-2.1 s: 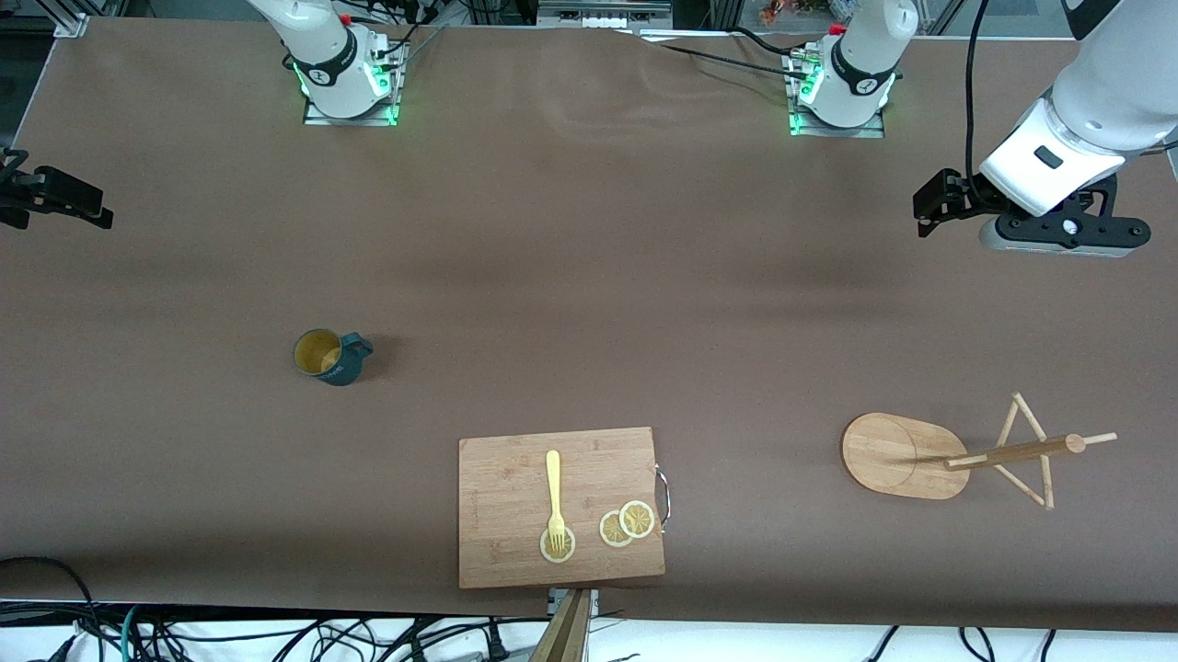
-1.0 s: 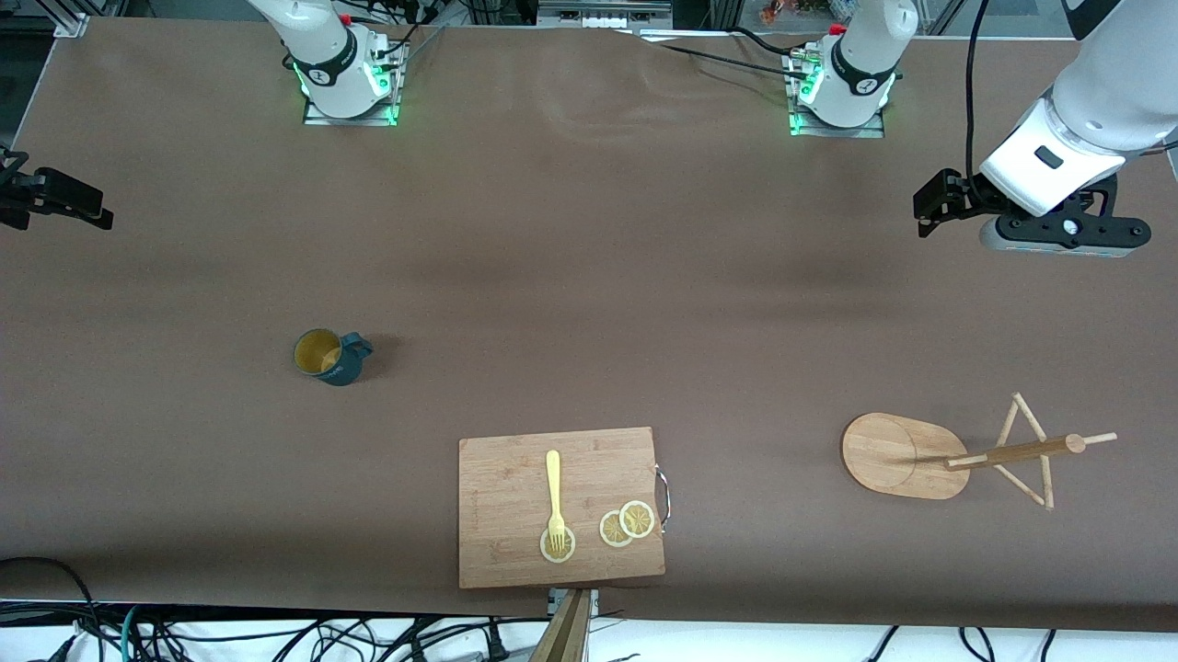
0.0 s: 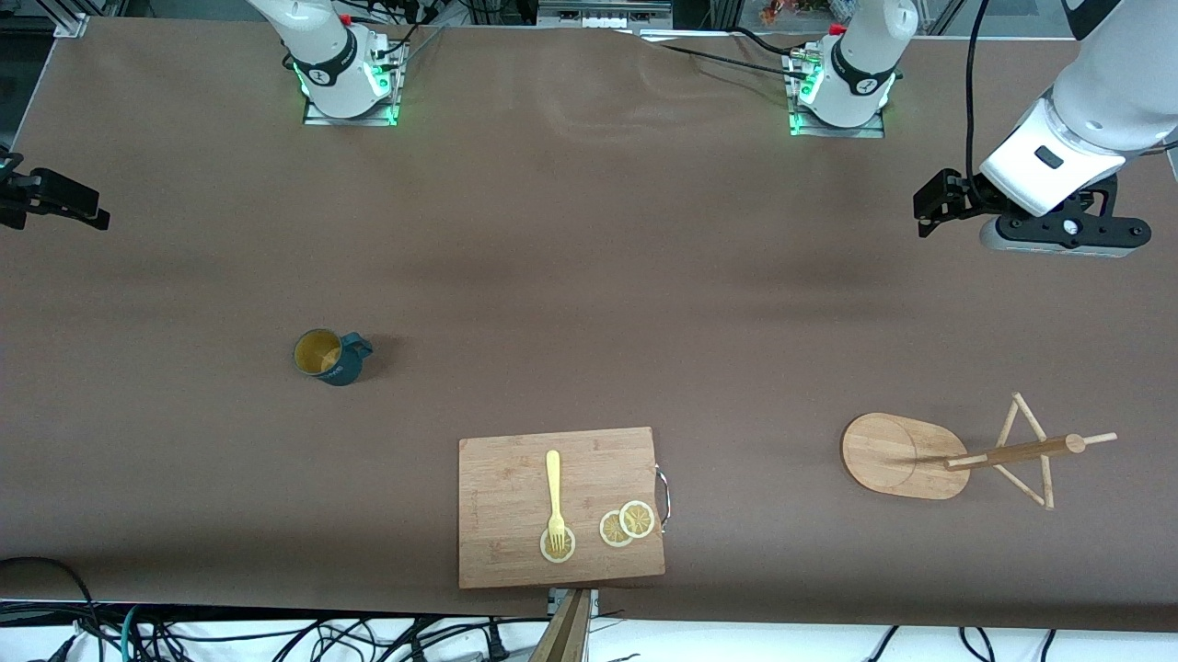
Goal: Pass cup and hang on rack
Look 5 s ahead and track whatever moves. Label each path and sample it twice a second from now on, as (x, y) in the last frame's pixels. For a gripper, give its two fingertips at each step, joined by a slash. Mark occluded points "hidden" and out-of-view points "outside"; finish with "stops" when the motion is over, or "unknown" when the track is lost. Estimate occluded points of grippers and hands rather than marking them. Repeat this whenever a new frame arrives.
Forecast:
robot's right gripper: (27, 221)/(103, 222) (29, 222)/(105, 223) (28, 229)/(104, 230) (48, 251)/(121, 250) (98, 286)/(166, 283) (147, 322)/(211, 316) (200, 349)/(259, 343) (235, 359)/(289, 355) (250, 365)/(302, 362) (265, 358)/(314, 356) (280, 357)/(308, 356)

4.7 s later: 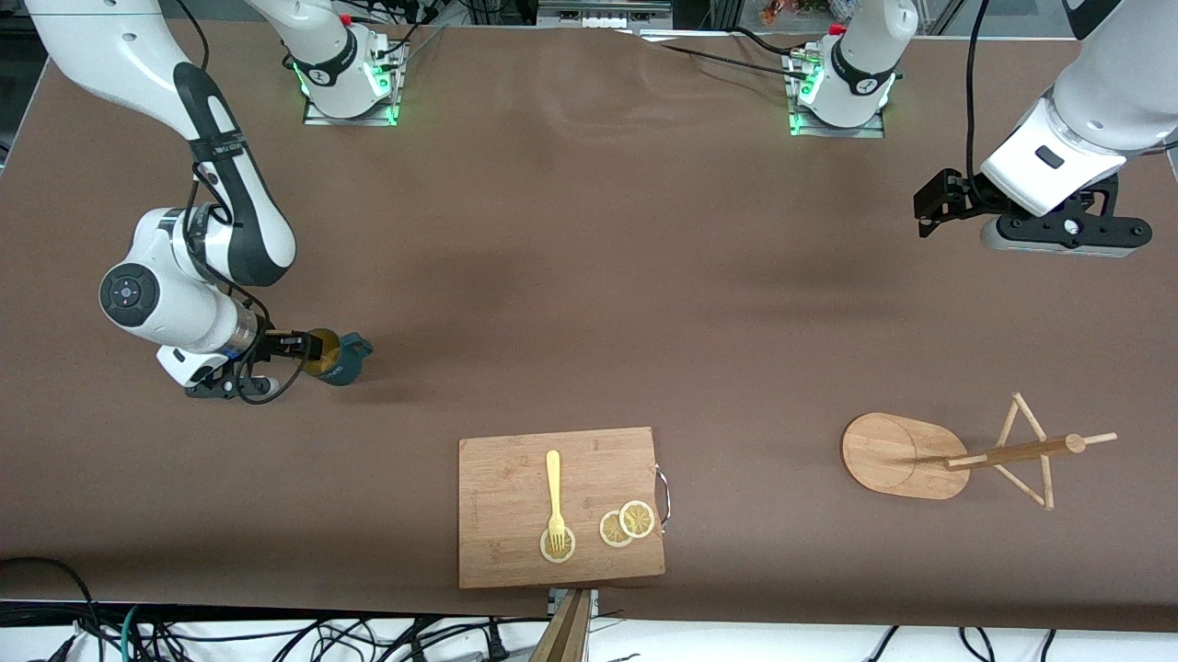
teal mug with yellow interior: (329, 357) (328, 357) (339, 364) (422, 369) (534, 353) (637, 326) (662, 313) (685, 302) stops
robot's left gripper: (924, 229)/(1000, 235) (924, 229)/(1000, 235) (924, 229)/(1000, 235) (924, 230)/(1001, 235) (924, 230)/(1001, 235) (927, 230)/(1003, 235) (927, 230)/(1004, 235) (927, 230)/(1004, 235) (927, 230)/(1004, 235) (920, 231)/(996, 237) (885, 231)/(951, 245)
robot's right gripper: (267, 356)/(315, 355) (289, 357)/(301, 356) (297, 364)/(299, 364) (386, 367)/(388, 367) (511, 340)/(513, 341) (617, 314)/(618, 315) (654, 291)/(656, 291) (657, 282)/(677, 290) (634, 284)/(683, 302) (562, 301)/(617, 310) (452, 327)/(513, 326)

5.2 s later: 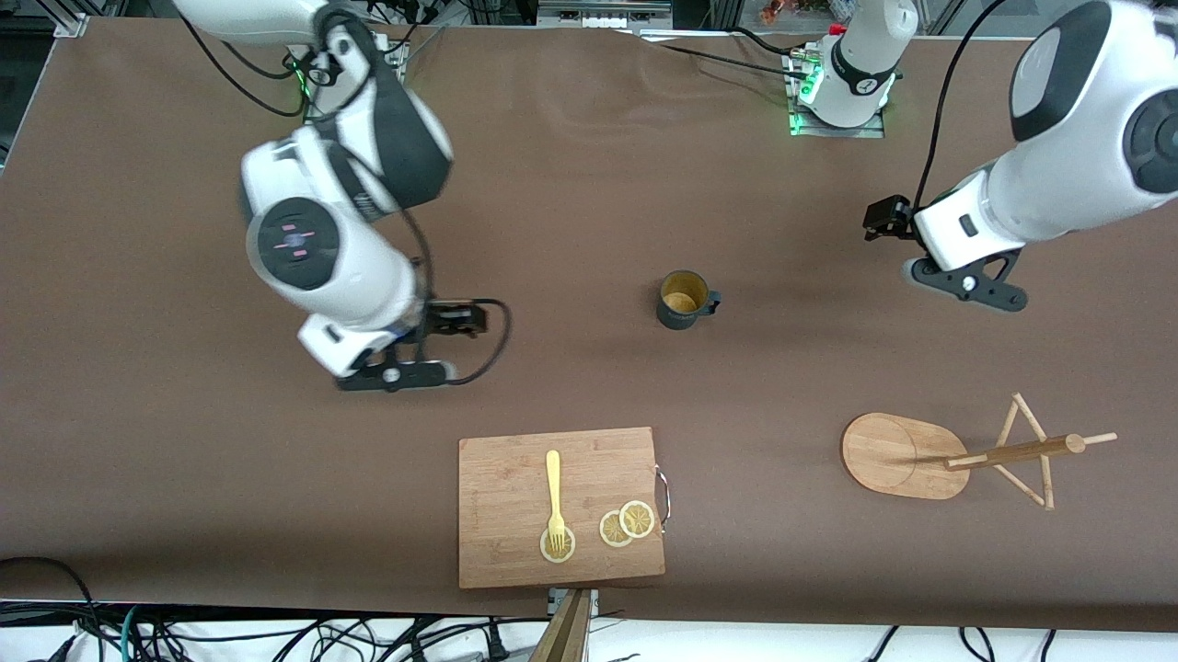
teal mug with yellow interior: (685, 300) (685, 300) (685, 300) (685, 300) (685, 300) (685, 300) (685, 300) (723, 301) (814, 305) (923, 311) (992, 304)
robot's left gripper: (871, 233)/(933, 254) (852, 259)/(885, 304) (795, 290)/(807, 341) (745, 277)/(756, 325) (725, 287)/(736, 331) (712, 288)/(719, 328) (707, 304)/(709, 314) (734, 310)/(736, 320) (839, 302)/(841, 313) (981, 304)/(986, 314) (1013, 309)/(1017, 319)
robot's right gripper: (407, 334)/(469, 331) (245, 346)/(312, 336) (130, 315)/(203, 311) (8, 251)/(90, 252) outside/(63, 214) (29, 208)/(107, 211) (42, 211)/(120, 215) stops

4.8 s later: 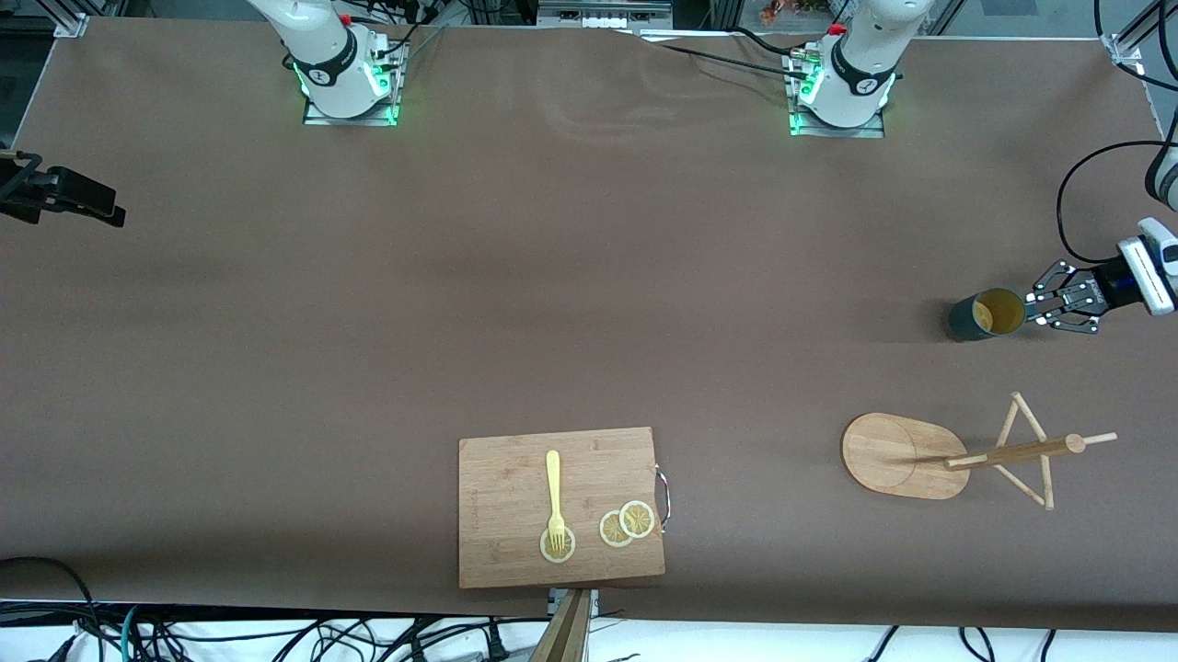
teal mug with yellow interior: (988, 314) (997, 289) (1005, 263) (1002, 290) (1000, 317) (999, 343) (1005, 363) (1012, 384) (1012, 400) (1005, 408) (1003, 408)
robot's left gripper: (1012, 313)/(1016, 323) (1010, 285)/(1011, 294) (1029, 251)/(1026, 257) (1025, 237)/(1023, 237) (999, 278)/(997, 275) (1028, 316)/(1024, 311) (1034, 342)/(1030, 337) (1034, 359)/(1031, 353) (1040, 373)/(1036, 366) (1043, 381)/(1034, 360) (1052, 378)/(1046, 346)

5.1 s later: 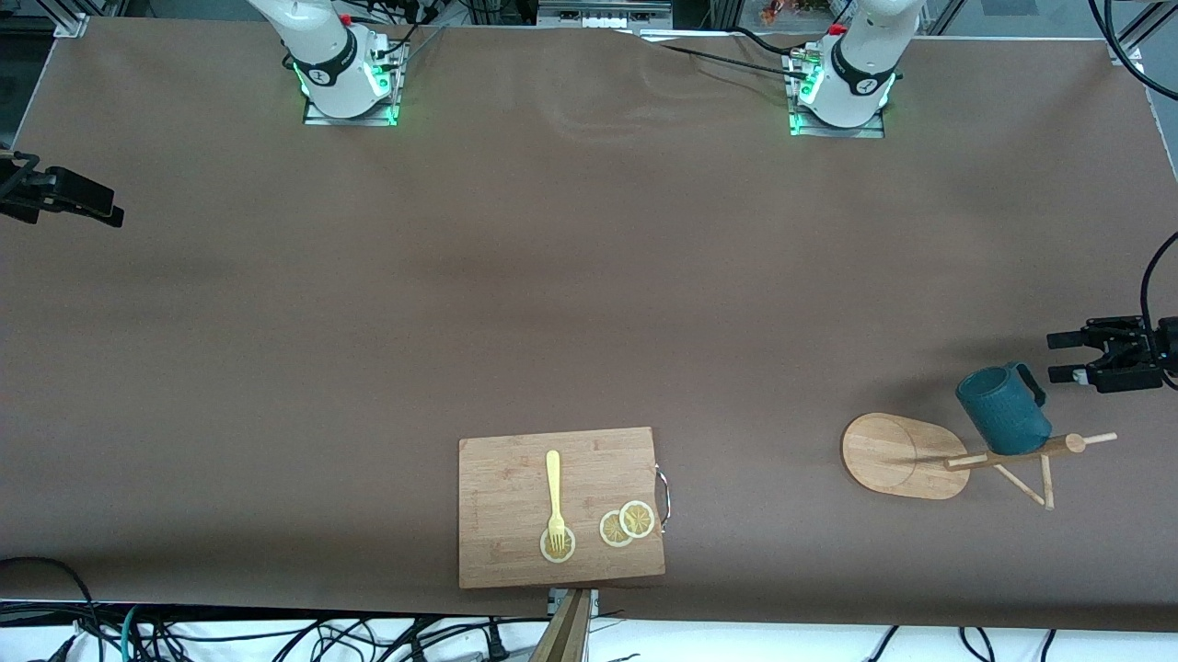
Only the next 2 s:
robot's left gripper: (1048, 372)/(1047, 341) (989, 328)/(1036, 310) (903, 270)/(972, 266) (906, 244)/(978, 256) (954, 257)/(1031, 270)

